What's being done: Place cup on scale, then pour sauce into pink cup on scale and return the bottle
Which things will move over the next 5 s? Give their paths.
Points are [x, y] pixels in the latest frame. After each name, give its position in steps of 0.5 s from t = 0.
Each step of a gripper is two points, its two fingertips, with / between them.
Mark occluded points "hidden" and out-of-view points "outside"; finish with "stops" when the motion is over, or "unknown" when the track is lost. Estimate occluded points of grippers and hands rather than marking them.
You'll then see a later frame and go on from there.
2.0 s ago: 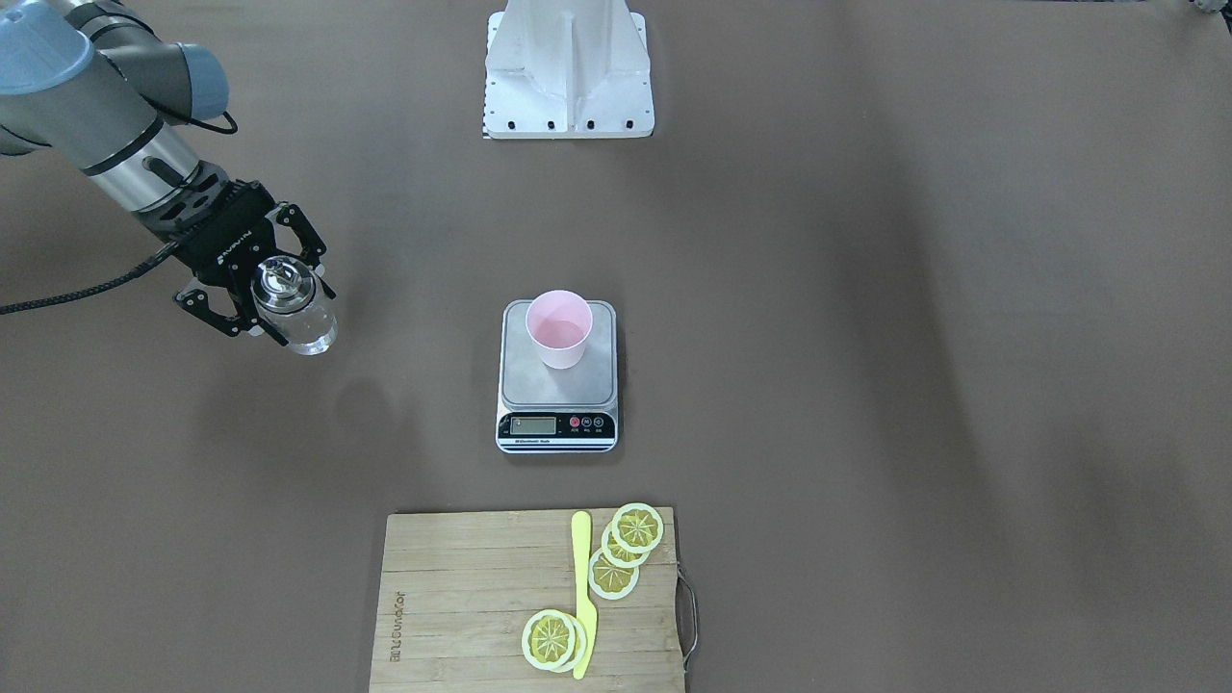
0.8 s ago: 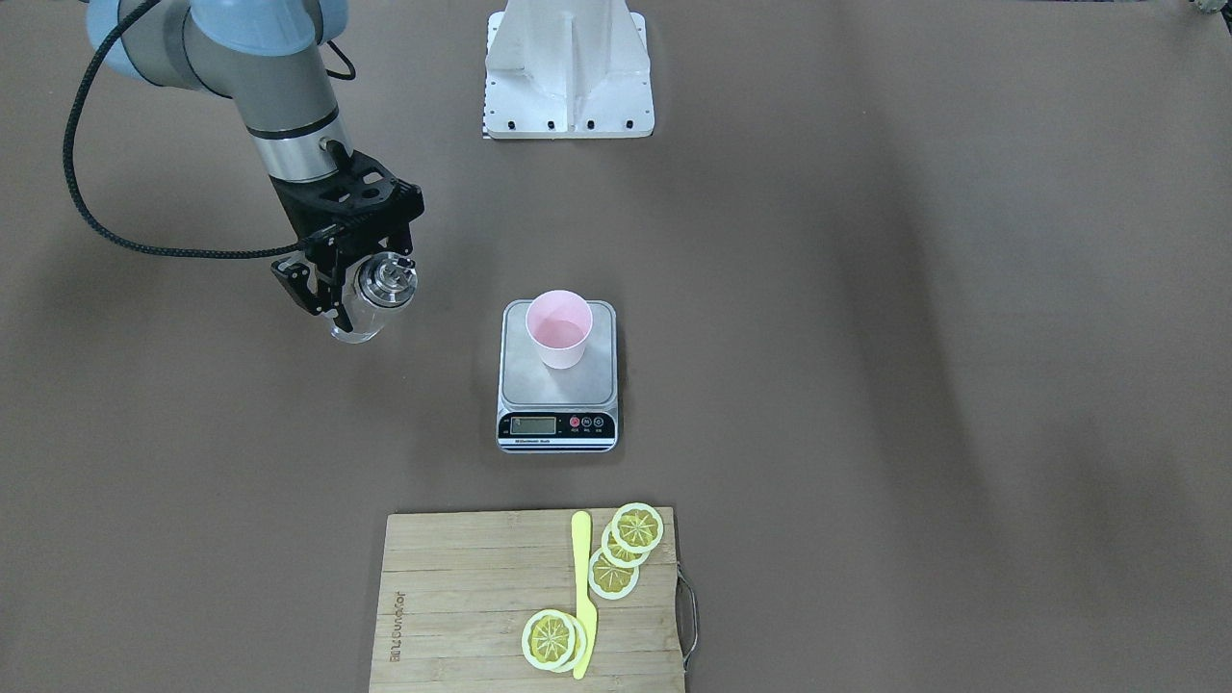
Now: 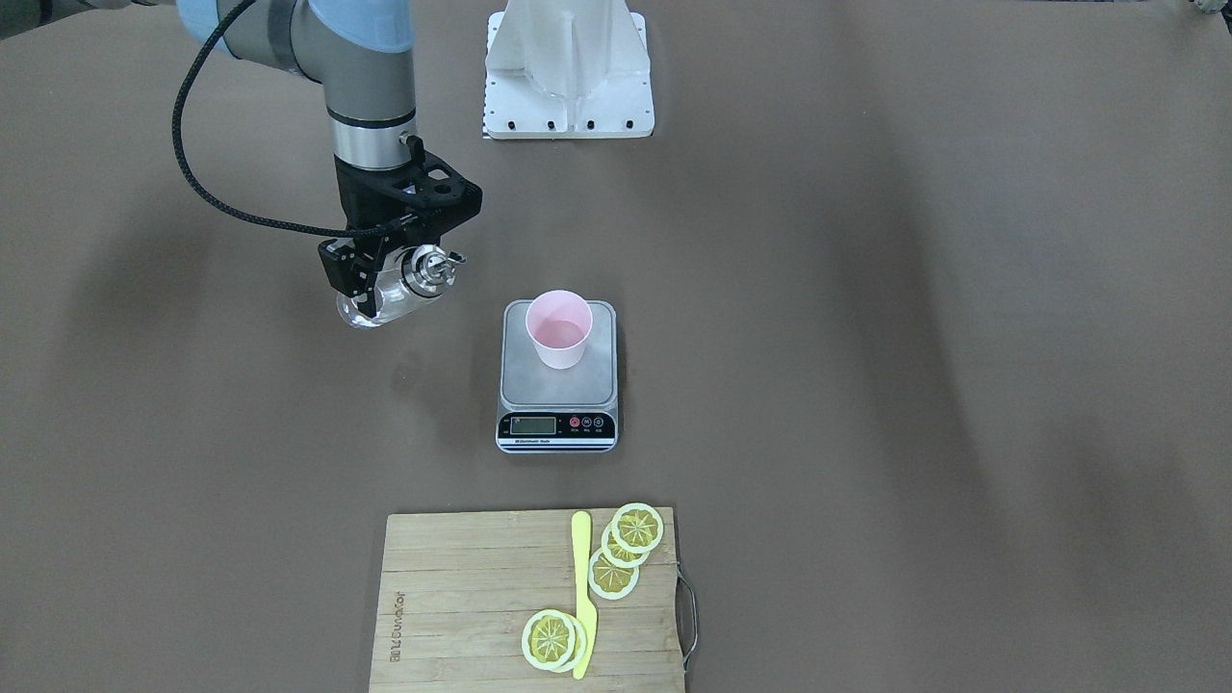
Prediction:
clear glass bottle with metal spout: [400, 285] [403, 281] [412, 281] [423, 285] [434, 294] [428, 292] [421, 289] [423, 290] [427, 290] [422, 283] [419, 274]
robot's right gripper: [411, 288]/[370, 314] [412, 280]/[371, 304] [411, 278]/[370, 301] [433, 284]/[393, 305] [438, 293]/[400, 312] [420, 288]/[386, 305] [415, 286]/[383, 303] [410, 292]/[379, 309] [417, 290]/[388, 306] [413, 284]/[384, 298] [408, 274]/[379, 287]

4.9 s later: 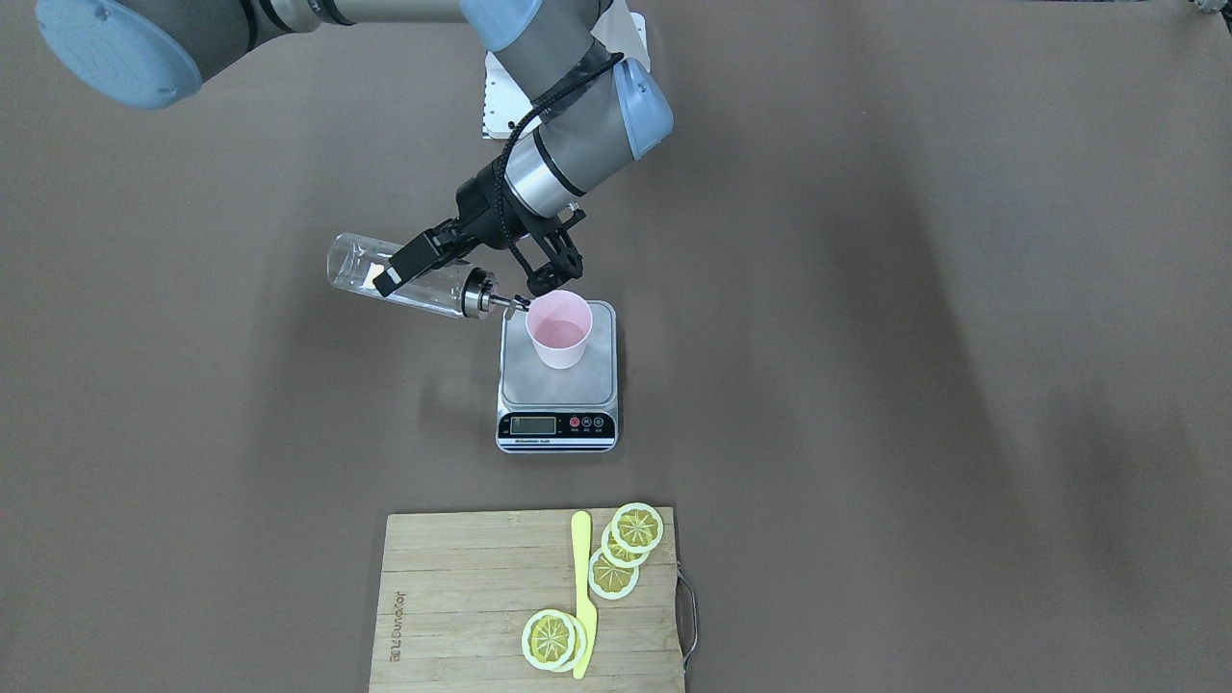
clear glass bottle with metal spout: [418, 275] [425, 269] [431, 263] [425, 257] [418, 249] [420, 249] [428, 246] [436, 239] stops
robot's right gripper: [408, 276]/[379, 289] [410, 265]/[381, 277] [420, 264]/[393, 275] [415, 259]/[387, 269] [406, 249]/[378, 259] [405, 248]/[377, 257] [420, 247]/[392, 254] [424, 240]/[398, 245] [429, 231]/[404, 236] stops

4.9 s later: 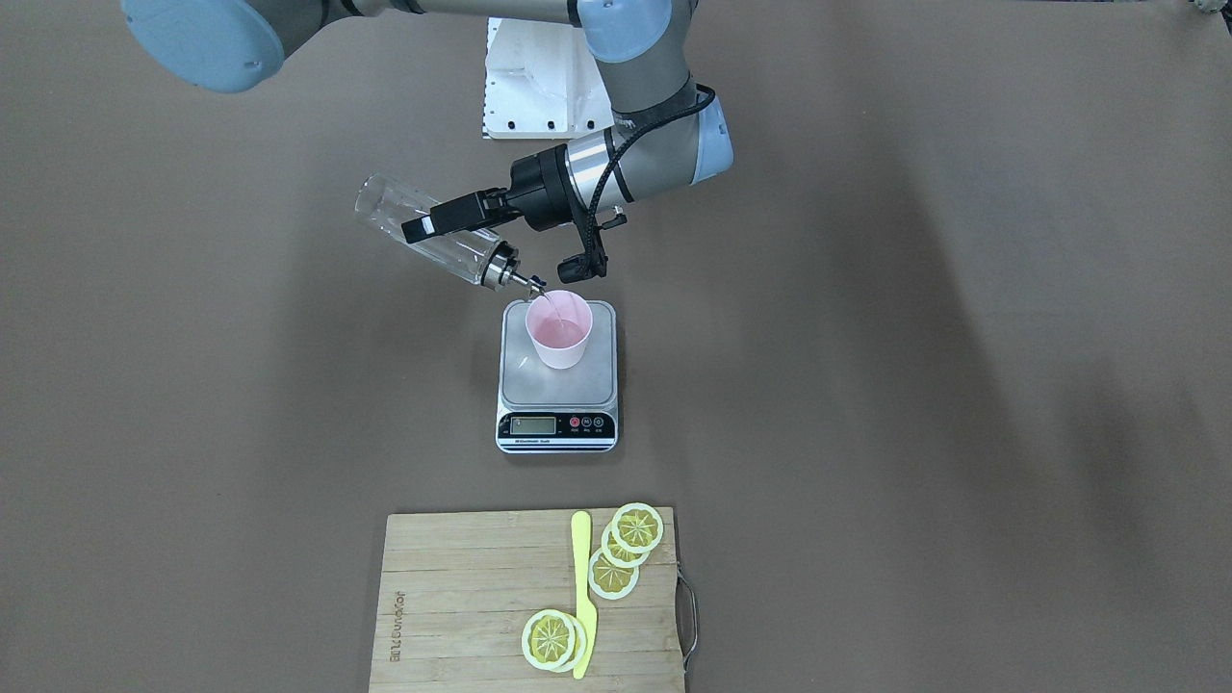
clear glass bottle with metal spout: [441, 235] [442, 235] [444, 235] [446, 235] [442, 235] [433, 235] [415, 236] [390, 238] [366, 246] [341, 265] [316, 287]
robot's right gripper: [429, 232]/[404, 236] [429, 232]/[404, 235] [432, 234]/[407, 236] [433, 234]/[408, 237] [441, 237]/[415, 241] [433, 249]/[403, 253] [409, 230]/[373, 238] [385, 229]/[343, 243] [384, 251]/[339, 275] [358, 264]/[313, 296] [337, 269]/[294, 307]

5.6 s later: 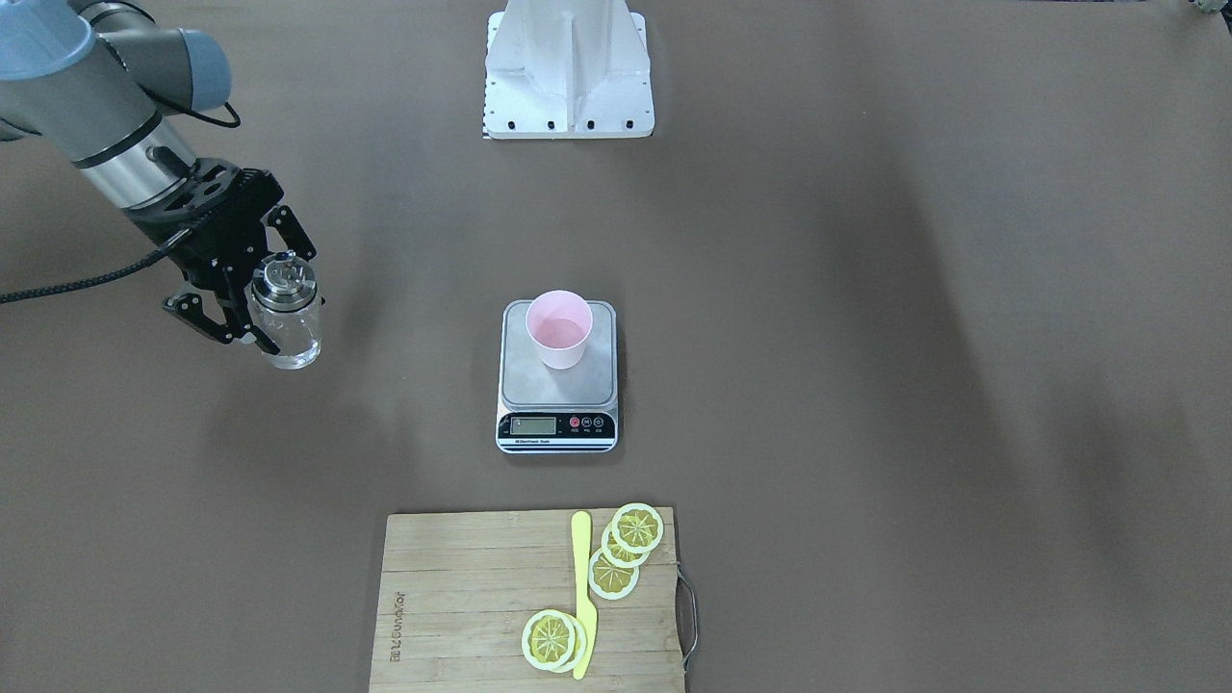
clear glass bottle with metal spout: [289, 312] [270, 337] [257, 353] [256, 355] [254, 359] stops
robot's right gripper: [307, 321]/[268, 364] [297, 342]/[261, 386] [294, 344]/[261, 389] [288, 348]/[255, 392] [284, 355]/[252, 399] [285, 357]/[253, 400] [286, 358]/[253, 402] [284, 360]/[252, 403] [283, 362]/[249, 406] [282, 351]/[234, 412] [274, 347]/[226, 409]

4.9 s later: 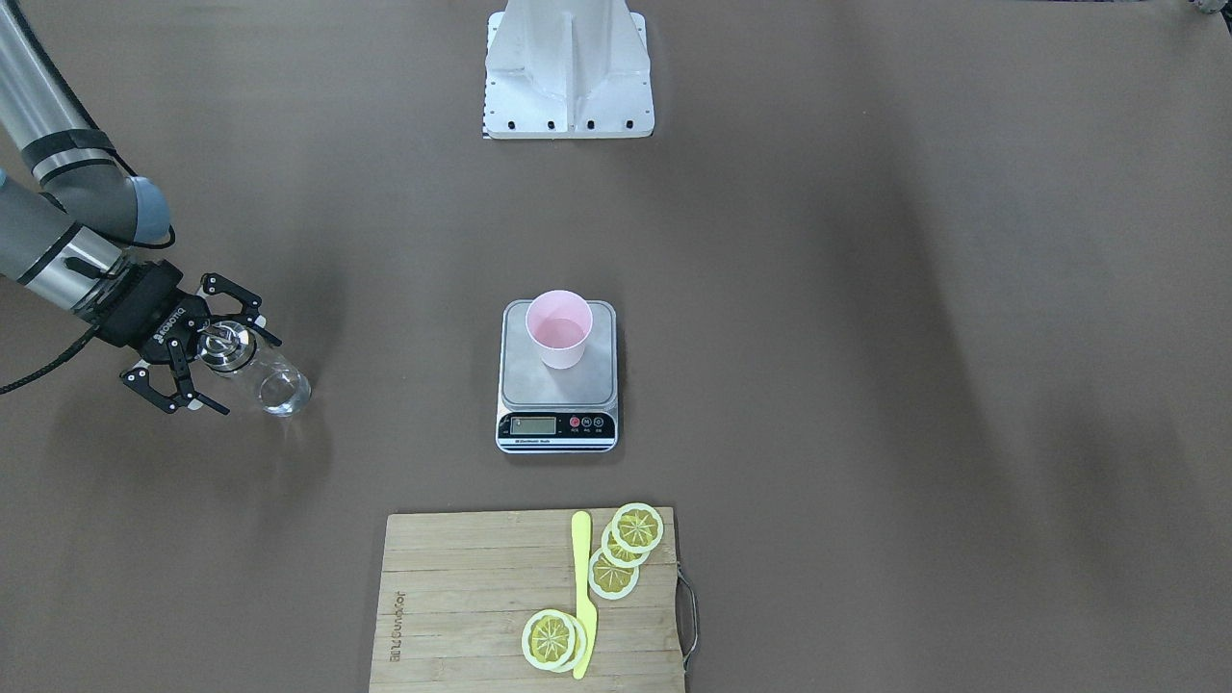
robot's right gripper: [277, 348]/[229, 410] [258, 332]/[208, 392] [237, 302]/[187, 361] [186, 332]/[122, 389] [69, 389]/outside outside outside outside outside outside outside

